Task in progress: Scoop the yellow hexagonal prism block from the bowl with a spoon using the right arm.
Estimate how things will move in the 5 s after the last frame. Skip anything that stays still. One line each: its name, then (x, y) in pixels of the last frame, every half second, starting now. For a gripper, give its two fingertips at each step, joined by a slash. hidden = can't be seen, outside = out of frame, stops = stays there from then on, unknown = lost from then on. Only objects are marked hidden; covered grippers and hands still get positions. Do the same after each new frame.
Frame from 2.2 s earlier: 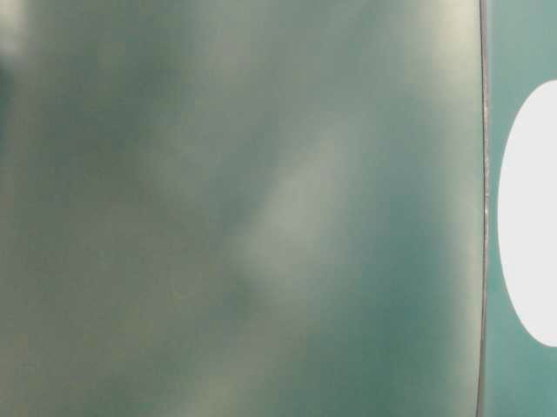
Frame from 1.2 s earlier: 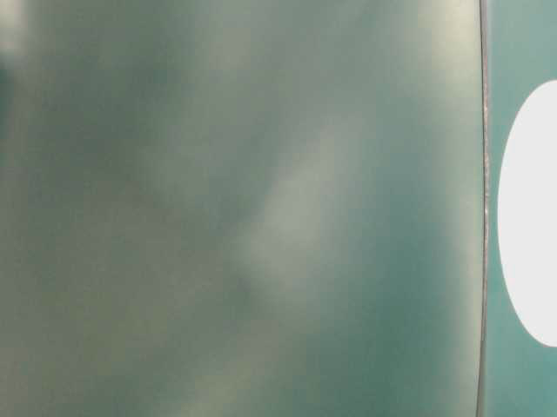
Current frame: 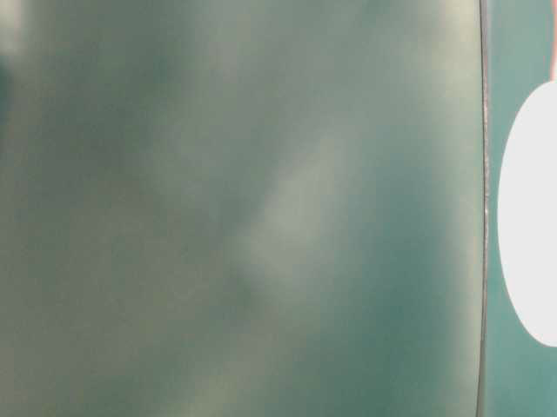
red plastic spoon: (554, 43) (471, 93) (380, 141) (370, 163) (462, 139) (504, 144) (514, 130) (520, 113) (522, 121) (525, 135) (508, 181)
robot's right gripper: outside (388, 12)/(379, 49) (306, 77)/(319, 92) (311, 105)/(331, 108) (405, 102)/(412, 97) (465, 125)/(463, 115) (499, 119)/(491, 109) (522, 114)/(511, 104) (530, 126)/(519, 115) (541, 137)/(531, 127) (520, 148)/(510, 139)

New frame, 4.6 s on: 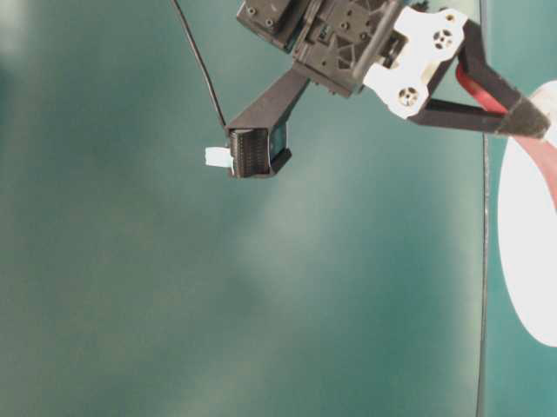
red plastic spoon: (526, 137) (502, 187) (408, 151) (380, 74) (481, 17) hidden hidden hidden hidden hidden hidden
robot's right gripper: (539, 140)/(529, 130) (486, 151)/(478, 144) (377, 95)/(378, 96) outside outside outside outside outside outside outside outside

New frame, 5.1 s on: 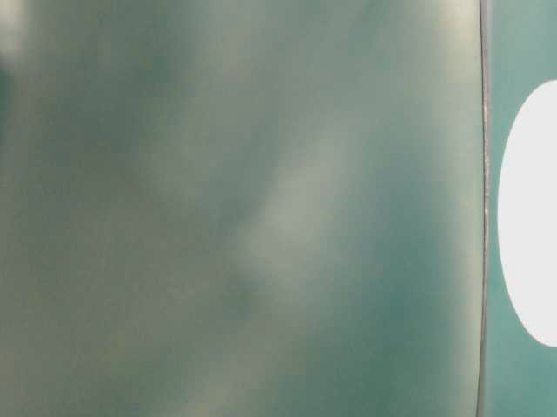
red plastic spoon: hidden hidden hidden hidden hidden hidden hidden hidden (553, 74) (508, 67) (475, 73)
robot's right gripper: outside outside outside outside outside outside outside outside outside outside outside/(408, 11)

